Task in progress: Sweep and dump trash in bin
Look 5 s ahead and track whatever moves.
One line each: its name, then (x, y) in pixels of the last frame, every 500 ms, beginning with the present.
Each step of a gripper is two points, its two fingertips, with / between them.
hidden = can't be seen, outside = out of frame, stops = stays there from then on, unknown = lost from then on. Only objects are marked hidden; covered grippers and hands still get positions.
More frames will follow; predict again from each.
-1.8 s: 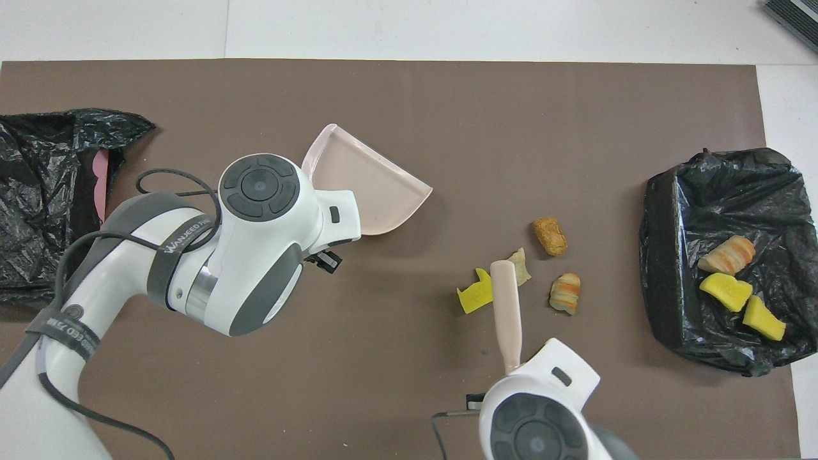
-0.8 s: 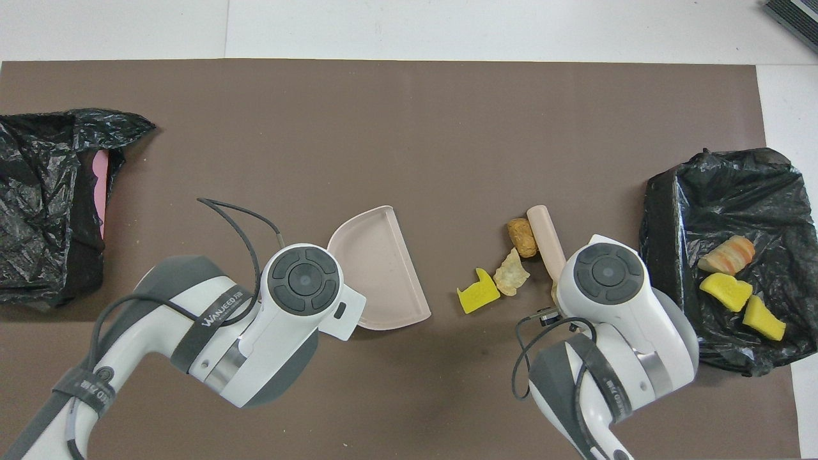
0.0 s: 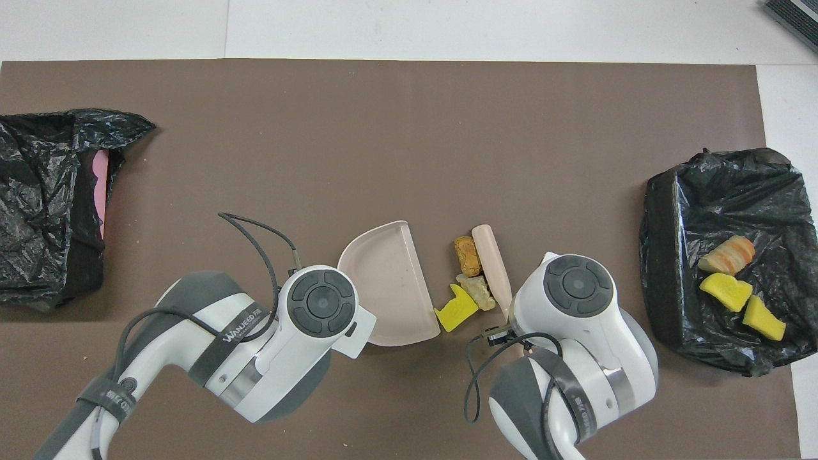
pale pink dustpan: (374, 290) (374, 290) (374, 290) (374, 290) (374, 290) (374, 290) (374, 290) (374, 289) (369, 282) (298, 261) (175, 234)
beige hand brush: (502, 291) (430, 304) (458, 297) (582, 306) (605, 332) (540, 320) (455, 319) (420, 322) (458, 328) (452, 358) (435, 382)
yellow-green sponge piece: (455, 308) (392, 330) (390, 331) (392, 330) (392, 330) (392, 330) (392, 329) (386, 327) (381, 321) (313, 309) (201, 282)
brown nugget: (468, 256) (403, 253) (396, 250) (396, 250) (396, 250) (396, 250) (395, 249) (383, 240) (378, 233) (314, 210) (181, 184)
small striped croissant: (477, 291) (412, 304) (412, 300) (414, 298) (414, 298) (414, 298) (409, 300) (380, 301) (376, 294) (304, 279) (187, 256)
small striped croissant: hidden hidden hidden (565, 293) (566, 295) (507, 285) (425, 276) (392, 267) (392, 261) (329, 242) (206, 215)
robot's left gripper: (308, 316)/(304, 300) (308, 315)/(304, 299) (309, 313)/(305, 297) (310, 312)/(306, 296) (310, 312)/(306, 296) (310, 312)/(306, 296) (310, 312)/(306, 296) (310, 312)/(306, 296) (305, 305)/(301, 289) (229, 279)/(227, 261) (66, 280)/(57, 262)
robot's right gripper: (509, 335)/(496, 338) (444, 345)/(432, 347) (480, 341)/(466, 343) (596, 345)/(581, 345) (625, 378)/(610, 379) (564, 366)/(551, 367) (466, 359)/(454, 360) (428, 362)/(416, 363) (472, 370)/(458, 370) (463, 410)/(448, 409) (427, 445)/(413, 445)

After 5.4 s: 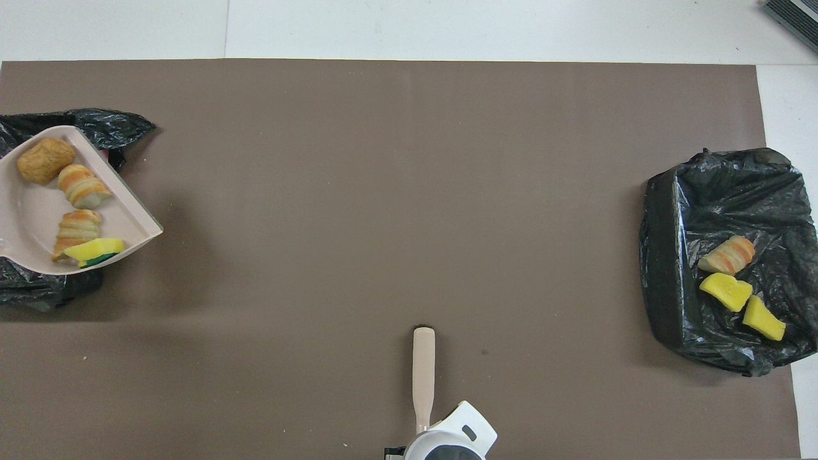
pale pink dustpan: (56, 208) (4, 205) hidden hidden hidden (11, 223) (63, 203) (168, 193) (309, 191) (336, 186) (372, 180)
yellow-green sponge piece: (93, 252) (30, 249) hidden (18, 279) (38, 271) stops
brown nugget: (45, 160) (1, 142) hidden hidden (17, 174) (17, 174) hidden hidden (17, 174) stops
small striped croissant: (77, 233) (12, 224) hidden (0, 244) (14, 238) (15, 238) hidden hidden (17, 236) stops
small striped croissant: (83, 187) (21, 179) hidden (38, 206) (56, 207) (59, 207) hidden hidden (59, 207) stops
robot's left gripper: outside outside outside outside outside outside (61, 251)/(48, 237) (226, 257)/(210, 251) (309, 257)/(292, 254) (358, 250)/(341, 248) (384, 237)/(368, 237)
robot's right gripper: (432, 452)/(418, 452) (435, 452)/(414, 452) (457, 400)/(406, 399) (500, 321)/(447, 312) (571, 274)/(512, 264) (682, 238)/(616, 228) (790, 233)/(716, 223) (800, 218)/(729, 205) (814, 233)/(741, 219) outside/(744, 222) outside/(747, 226)

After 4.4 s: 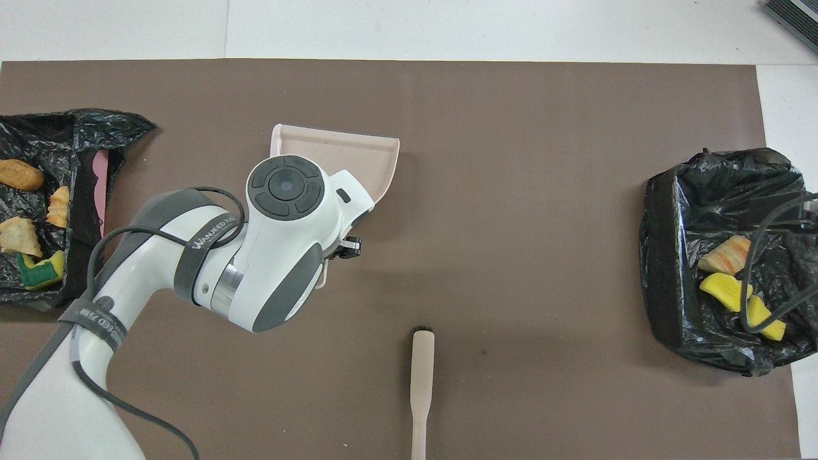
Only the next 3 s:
pale pink dustpan: (330, 187) (365, 181) (393, 183) (406, 189) stops
robot's left gripper: (351, 249)/(334, 247) (379, 238)/(363, 238) (416, 246)/(400, 246) (419, 233)/(375, 235) (344, 198)/(292, 200) (216, 178)/(157, 172) (103, 201)/(31, 191)

